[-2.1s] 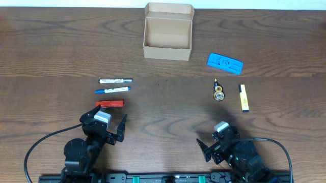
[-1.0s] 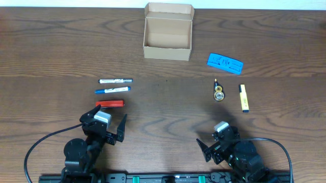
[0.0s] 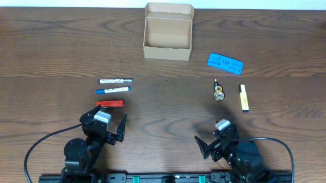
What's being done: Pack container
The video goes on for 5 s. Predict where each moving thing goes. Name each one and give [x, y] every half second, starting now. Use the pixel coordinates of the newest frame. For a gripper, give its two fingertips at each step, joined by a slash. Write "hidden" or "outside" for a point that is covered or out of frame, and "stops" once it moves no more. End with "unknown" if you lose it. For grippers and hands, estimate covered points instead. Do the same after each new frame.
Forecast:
open cardboard box: [168, 32] [168, 32] [168, 32] [168, 32] [168, 35] [166, 48] [165, 62] [166, 71] [168, 75] stops
robot's right gripper: [196, 137]/[216, 123] [198, 121]/[214, 116] [193, 92]/[214, 92] [181, 34]/[206, 37] [181, 32]/[202, 35] [195, 45]/[195, 45] [198, 62]/[198, 62] [191, 78]/[191, 78] [190, 85]/[199, 84] [188, 71]/[214, 66] [190, 77]/[213, 75]

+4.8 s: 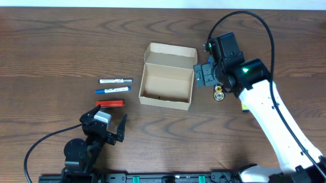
robot's right gripper: [198, 74]/[225, 69] [186, 81]/[204, 82] [189, 82]/[196, 82] [190, 80]/[194, 80] [190, 79]/[194, 78] [185, 81]/[199, 78] [215, 50]/[242, 43] [227, 56]/[249, 45] [219, 62]/[237, 50] [218, 62]/[235, 51] [216, 63]/[232, 52]

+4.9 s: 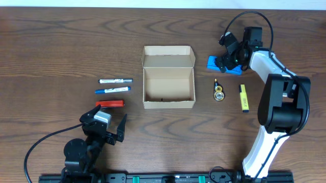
robot's right gripper: [216, 63]/[233, 52] [215, 66]/[232, 56] [218, 66]/[235, 54] [217, 74]/[231, 60] [218, 71]/[228, 62] [219, 63]/[229, 58] [216, 38]/[238, 26] [214, 60]/[233, 51] [214, 71]/[232, 63] [218, 69]/[229, 64] [220, 68]/[229, 66]

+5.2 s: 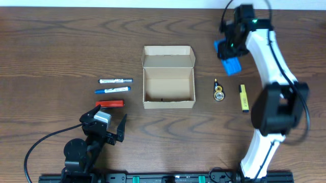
blue whiteboard eraser: [228, 57] [186, 57] [169, 80] [168, 85] [168, 95] stops
robot's right gripper: [221, 53]/[231, 50] [176, 62]/[183, 52] [165, 86]/[167, 76] [164, 92]/[165, 81] [164, 98]/[165, 82] [161, 87]/[164, 67] [178, 82]/[192, 63] [208, 90]/[229, 78] [227, 92]/[253, 89] [241, 83]/[264, 85] [238, 93]/[252, 95]

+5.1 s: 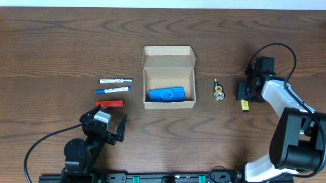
yellow highlighter: [244, 98] [244, 98] [244, 100] [225, 72] [183, 82] [188, 82] [190, 82] [188, 85] [188, 89] stops
robot's right gripper: [238, 94]/[251, 96] [240, 95]/[248, 96] [242, 98]/[246, 98] [220, 66]/[223, 66] [181, 78]/[185, 78] [188, 78]/[192, 78] [189, 78]/[193, 78] [186, 79]/[190, 79] [183, 82]/[194, 82] [209, 70]/[223, 70] [214, 90]/[234, 90]

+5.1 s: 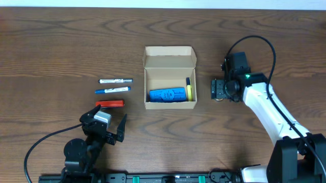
correction tape dispenser: [219, 91] [219, 91] [219, 91] [219, 91] [218, 79] [192, 69] [169, 74] [159, 85] [161, 85] stops
robot's right gripper: [214, 91]/[234, 92] [209, 91]/[228, 91] [210, 93]/[224, 93] [213, 92]/[222, 92] [212, 90]/[221, 90] [192, 61]/[202, 57] [162, 90]/[165, 81] [161, 90]/[163, 81] [160, 91]/[164, 78] [186, 89]/[195, 76] [218, 121]/[245, 103]

